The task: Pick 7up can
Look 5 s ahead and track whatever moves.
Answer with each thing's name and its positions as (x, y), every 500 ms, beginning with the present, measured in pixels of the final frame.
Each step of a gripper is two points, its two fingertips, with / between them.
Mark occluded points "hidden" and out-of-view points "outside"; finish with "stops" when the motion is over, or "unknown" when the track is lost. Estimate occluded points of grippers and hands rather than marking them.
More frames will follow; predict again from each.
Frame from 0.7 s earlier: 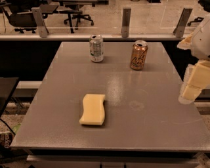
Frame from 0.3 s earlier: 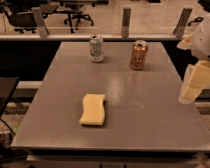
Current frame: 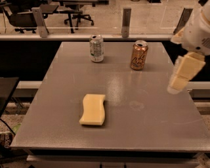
silver 7up can: (96, 49) (96, 49) (96, 49) (96, 49) (96, 49) (96, 49) (96, 49) (96, 49) (96, 48) (95, 45) (92, 37)
robot gripper: (173, 91)/(175, 73) (152, 74)/(155, 59) (132, 61)/(136, 48) (117, 57)/(121, 45) (107, 54)/(111, 44) (99, 53)/(103, 44) (91, 54)/(96, 44) (89, 54)/(93, 45) (90, 51)/(94, 45) (91, 47)/(93, 42) (88, 39)/(91, 33)

